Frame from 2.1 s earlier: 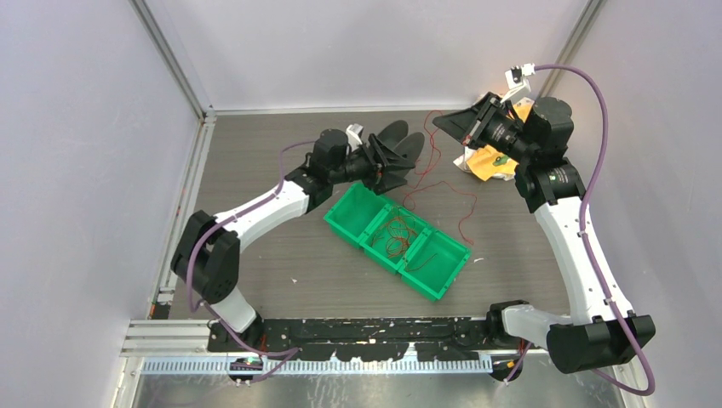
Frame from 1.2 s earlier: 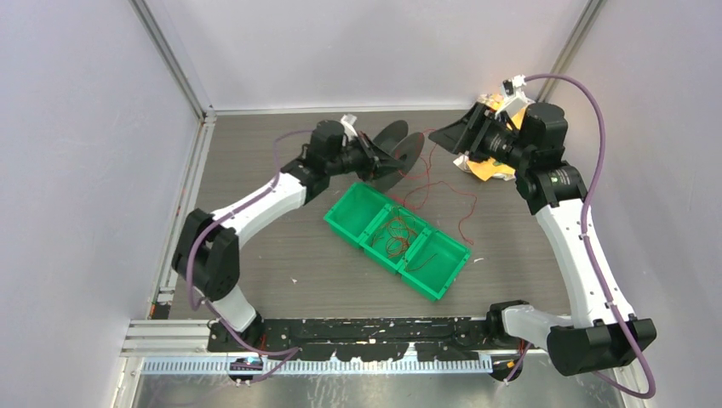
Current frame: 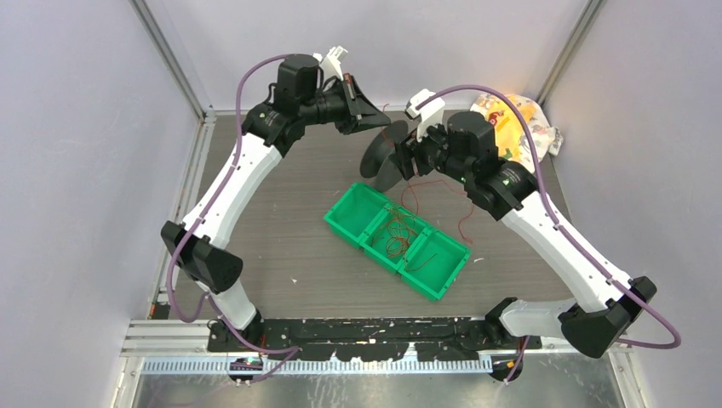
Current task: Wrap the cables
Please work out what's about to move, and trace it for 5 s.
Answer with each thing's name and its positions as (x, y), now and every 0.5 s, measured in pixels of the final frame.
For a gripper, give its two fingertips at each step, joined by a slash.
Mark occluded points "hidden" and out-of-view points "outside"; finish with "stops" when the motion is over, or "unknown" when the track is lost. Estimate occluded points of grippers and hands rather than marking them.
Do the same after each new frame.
robot's left gripper: (388, 121)/(389, 120) (385, 123)/(386, 123) (345, 113)/(359, 108) (342, 127)/(358, 127) (365, 129)/(378, 125) (385, 143)/(394, 139) (390, 146)/(391, 146) (386, 147)/(387, 147) (371, 128)/(372, 127) stops
robot's right gripper: (391, 156)/(411, 139) (397, 152)/(397, 151) (414, 131)/(415, 131) (385, 141)/(385, 142) (389, 160)/(389, 160) (388, 166)/(388, 166) (388, 167)/(388, 167) (384, 162)/(398, 170) (386, 169)/(412, 157) (374, 166)/(393, 153) (383, 149)/(384, 149)

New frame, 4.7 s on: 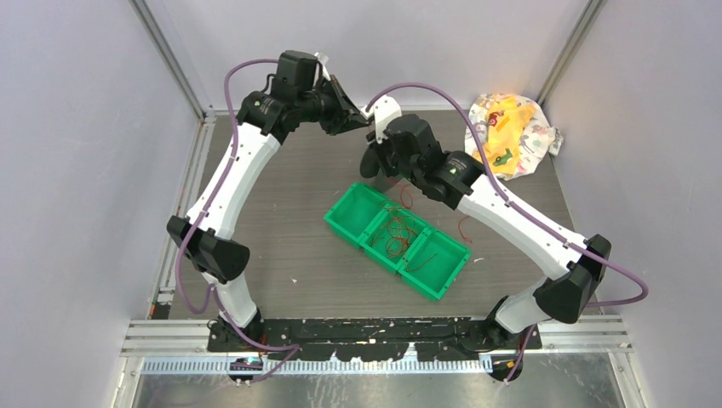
robot's left gripper: (368, 122)/(369, 122) (358, 132)/(369, 122) (331, 131)/(347, 122) (344, 140)/(360, 135) (372, 134)/(385, 128) (381, 137)/(385, 135) (368, 136)/(369, 136) (364, 132)/(365, 131) (362, 136)/(363, 135) (362, 140)/(369, 132) (349, 138)/(363, 128)
robot's right gripper: (379, 154)/(386, 149) (382, 153)/(382, 153) (386, 152)/(387, 152) (381, 151)/(381, 151) (380, 154)/(380, 154) (379, 155)/(379, 155) (394, 152)/(415, 153) (375, 156)/(398, 140) (363, 151)/(371, 145) (372, 147)/(373, 147) (390, 136)/(390, 136)

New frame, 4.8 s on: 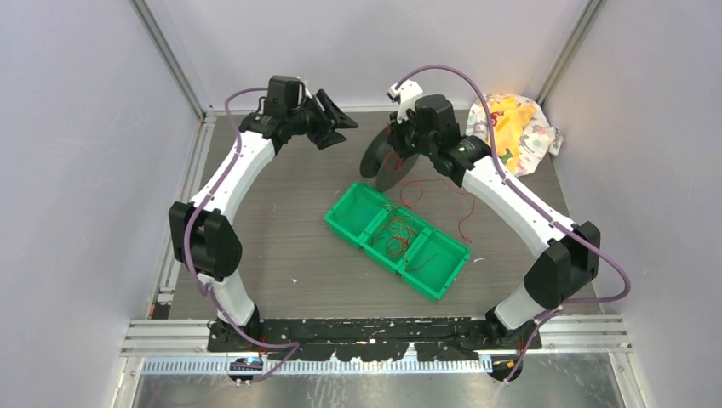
robot's left gripper: (347, 139)/(358, 125) (358, 144)/(376, 143) (360, 143)/(378, 146) (367, 138)/(384, 142) (370, 136)/(387, 140) (367, 137)/(384, 139) (363, 132)/(381, 134) (362, 132)/(379, 133) (366, 130)/(385, 133) (368, 138)/(385, 143) (369, 137)/(386, 143)

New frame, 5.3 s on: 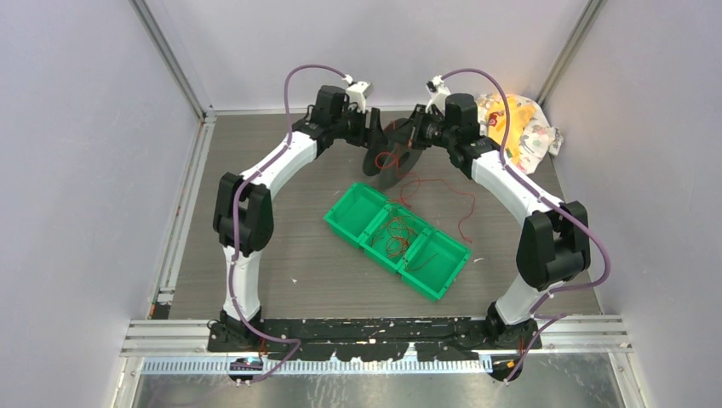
dark grey spool: (394, 154) (394, 154) (393, 154) (392, 154) (383, 146) (368, 128) (361, 118) (348, 134) (335, 161) (323, 174) (326, 179)
thin red cable: (419, 181) (419, 183) (417, 183) (415, 185) (411, 184) (402, 180) (398, 175) (416, 161) (438, 143) (449, 133) (458, 132)
robot's left gripper: (371, 137)/(387, 142) (372, 134)/(387, 139) (376, 136)/(384, 138) (377, 138)/(378, 138) (369, 138)/(370, 138) (345, 107)/(347, 107) (338, 105)/(340, 105) (326, 115)/(328, 115) (318, 145)/(320, 145) (309, 155)/(310, 156) (301, 160)/(303, 160)
robot's right gripper: (391, 136)/(391, 136) (390, 137)/(390, 137) (389, 138)/(389, 138) (384, 138)/(393, 140) (395, 132)/(418, 134) (400, 175)/(422, 173) (379, 186)/(387, 185) (413, 150)/(413, 150) (449, 84)/(450, 84) (487, 75)/(487, 75) (500, 74)/(501, 74)

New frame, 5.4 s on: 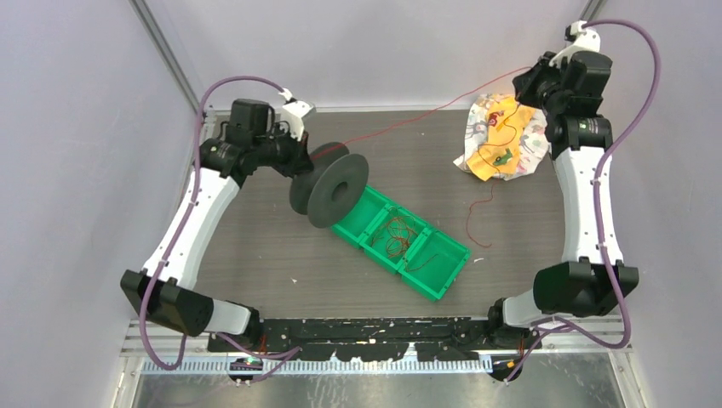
dark grey spool: (328, 185) (338, 113) (318, 93) (325, 153) (328, 127) (318, 97) (292, 97) (289, 100) (283, 104) (319, 109) (351, 142)
thin red cable: (465, 132) (416, 149) (401, 154) (422, 146) (416, 154) (400, 157) (378, 175) (377, 176) (369, 185) (390, 189) (414, 187)
robot's left gripper: (311, 165)/(312, 166) (305, 105)/(307, 106) (290, 91)/(292, 91) (306, 163)/(307, 163) (311, 138)/(312, 138) (286, 98)/(287, 98) (266, 104)/(267, 103) (259, 106)/(260, 104) (257, 109)/(257, 108) (299, 106)/(300, 106) (335, 128)/(336, 129)
robot's right gripper: (514, 81)/(515, 81) (430, 134)/(430, 134) (420, 159)/(421, 159) (459, 109)/(460, 109) (438, 135)/(439, 135) (397, 180)/(397, 180) (378, 204)/(378, 204) (394, 223)/(394, 223) (379, 226)/(380, 226) (366, 187)/(366, 187) (384, 136)/(384, 136)

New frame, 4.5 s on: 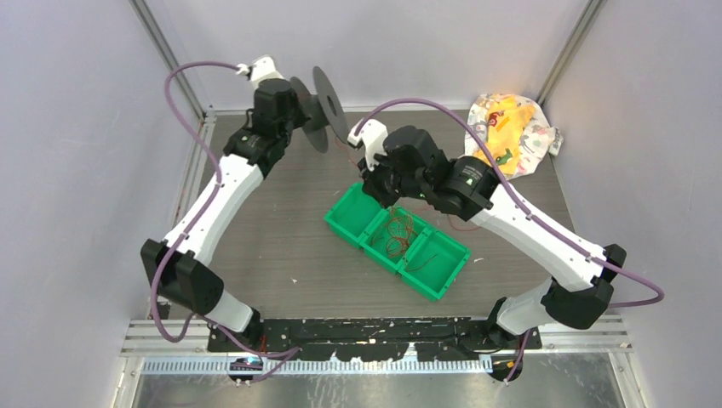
dark grey spool: (319, 109) (351, 142) (369, 157) (363, 150) (359, 108) (342, 93) (324, 80) (312, 72) (335, 102) (359, 131) (368, 151)
thin red cable: (390, 189) (414, 187) (417, 169) (419, 168) (411, 171) (404, 170) (397, 168) (389, 169) (380, 184) (392, 187) (400, 172)
robot's left gripper: (297, 106)/(299, 106) (334, 128)/(336, 128) (356, 140)/(357, 141) (345, 130)/(346, 131) (323, 88)/(325, 89) (311, 75)/(312, 75) (302, 67)/(303, 67) (278, 68)/(279, 67) (310, 91)/(311, 91) (346, 113)/(348, 113) (355, 131)/(356, 132)
robot's right gripper: (365, 188)/(366, 188) (383, 137)/(383, 137) (409, 106)/(409, 106) (423, 129)/(426, 128) (398, 148)/(412, 145) (387, 153)/(407, 151) (396, 162)/(397, 162) (394, 184)/(394, 184) (369, 193)/(369, 192) (381, 145)/(382, 144) (402, 119)/(403, 119)

